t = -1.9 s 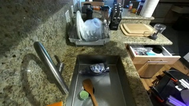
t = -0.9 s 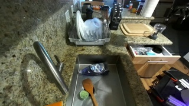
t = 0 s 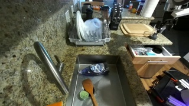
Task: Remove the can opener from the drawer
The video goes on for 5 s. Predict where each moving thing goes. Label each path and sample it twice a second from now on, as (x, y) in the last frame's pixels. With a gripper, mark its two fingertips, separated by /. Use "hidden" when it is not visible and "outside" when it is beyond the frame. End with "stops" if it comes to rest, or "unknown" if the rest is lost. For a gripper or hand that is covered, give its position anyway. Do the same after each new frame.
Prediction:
gripper: (168, 30)/(158, 32) (159, 35)/(149, 36) (159, 36)/(149, 39) (164, 39)/(155, 44) (163, 45)/(156, 50) (161, 48)/(154, 53) (154, 51)/(149, 56) (153, 51)/(148, 56) (158, 44)/(154, 50) (160, 44)/(158, 51) (161, 43)/(161, 50)

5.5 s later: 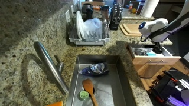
gripper: (161, 43)/(161, 50) (161, 43)/(161, 50) (159, 43)/(160, 50) (155, 44)/(157, 51) (151, 48)/(155, 54) (149, 50)/(155, 57) (147, 49)/(151, 55) (147, 49)/(151, 55) (147, 48)/(151, 54) (145, 48)/(148, 54) (145, 48)/(148, 54)

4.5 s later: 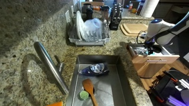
gripper: (145, 48)/(148, 54) (145, 48)/(148, 54) (146, 48)/(149, 54) (143, 51)/(149, 55) (147, 54)/(154, 57) (145, 53)/(151, 56) (143, 51)/(149, 55) (141, 52)/(147, 57) stops

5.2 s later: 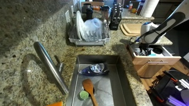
teal-handled can opener: (149, 54) (149, 54) (150, 54) (151, 54) (152, 55) (152, 55) (152, 55) (152, 55) (152, 55) (153, 55) (155, 55)
gripper: (141, 52)/(146, 56) (142, 53)/(147, 57) (143, 53)/(146, 55) (145, 53)/(147, 54) (149, 54)/(149, 54) (144, 52)/(147, 54) (141, 51)/(145, 54) (142, 51)/(147, 54) (143, 54)/(148, 57) (143, 54)/(148, 58) (145, 56)/(148, 57)

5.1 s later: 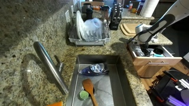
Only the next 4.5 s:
teal-handled can opener: (156, 55) (156, 54) (149, 49) (146, 42) (143, 31) (139, 25) (135, 24) (134, 23) (133, 22) (132, 25)
gripper: (146, 56)/(148, 57) (146, 56)/(146, 56) (141, 49)/(141, 49) (143, 38)/(143, 38) (146, 24)/(146, 25) (138, 25)/(138, 26) (136, 24)/(136, 24) (137, 20)/(137, 21) (135, 19)/(135, 19) (134, 21)/(134, 21)

